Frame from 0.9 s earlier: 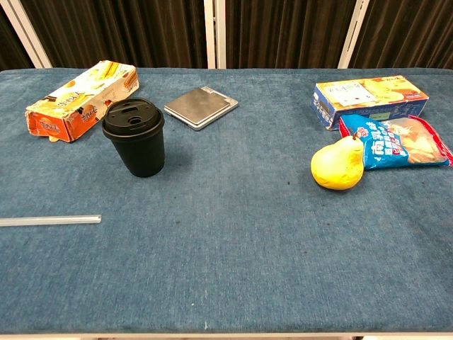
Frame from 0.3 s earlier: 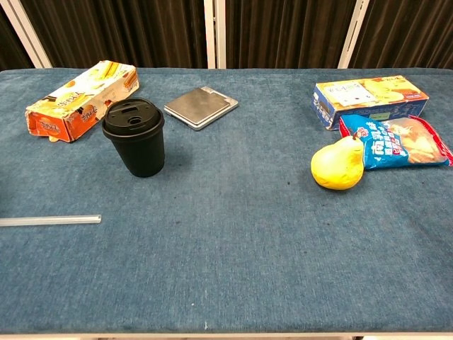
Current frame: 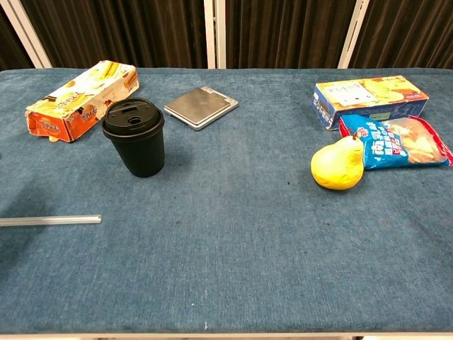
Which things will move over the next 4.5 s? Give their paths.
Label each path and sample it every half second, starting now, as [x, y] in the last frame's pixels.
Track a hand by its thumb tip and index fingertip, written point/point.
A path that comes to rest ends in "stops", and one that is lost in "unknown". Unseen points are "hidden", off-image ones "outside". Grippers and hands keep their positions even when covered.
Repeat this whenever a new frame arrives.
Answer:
translucent plastic straw: [48, 221] [48, 221] [48, 221] [42, 219] [13, 126] [28, 34] [105, 42] [121, 52] [121, 63] [127, 98]
left robot hand: outside [25, 226]/[44, 198] [41, 234]/[56, 211] [47, 226]/[54, 213] [11, 140]/[21, 112] [11, 1]/[16, 0] [91, 2]/[86, 0] [117, 22]/[111, 12] [121, 44]/[114, 31] [113, 59]/[126, 42]

